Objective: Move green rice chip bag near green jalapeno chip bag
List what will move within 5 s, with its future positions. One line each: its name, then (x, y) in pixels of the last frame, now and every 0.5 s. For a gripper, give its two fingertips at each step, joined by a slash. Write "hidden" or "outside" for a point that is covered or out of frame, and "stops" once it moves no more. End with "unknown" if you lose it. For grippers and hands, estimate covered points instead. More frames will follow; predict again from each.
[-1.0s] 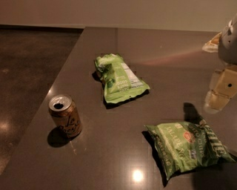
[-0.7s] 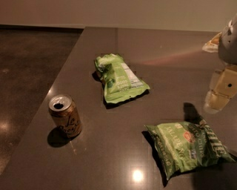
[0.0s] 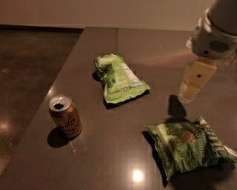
light green rice chip bag: (119, 80) (119, 80) (119, 80) (119, 80) (119, 80) (119, 80) (121, 78) (126, 77) (136, 79) (152, 87) (166, 95)
robot gripper: (184, 101)/(187, 45) (152, 88)/(166, 45) (131, 80)/(150, 51) (116, 76)/(139, 57) (105, 79)/(133, 65) (105, 83)/(125, 72) (109, 83)/(122, 75) (117, 82)/(125, 77) (127, 84)/(134, 78) (142, 91)/(149, 85) (155, 97)/(162, 91)

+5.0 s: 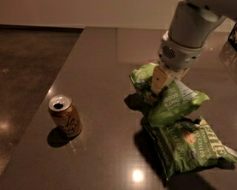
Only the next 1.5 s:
light green rice chip bag: (166, 95) (169, 98) (169, 103) (170, 108)
robot gripper: (155, 97)/(162, 91) (157, 99)/(165, 94) (150, 99)/(170, 89) (144, 99)/(177, 86)

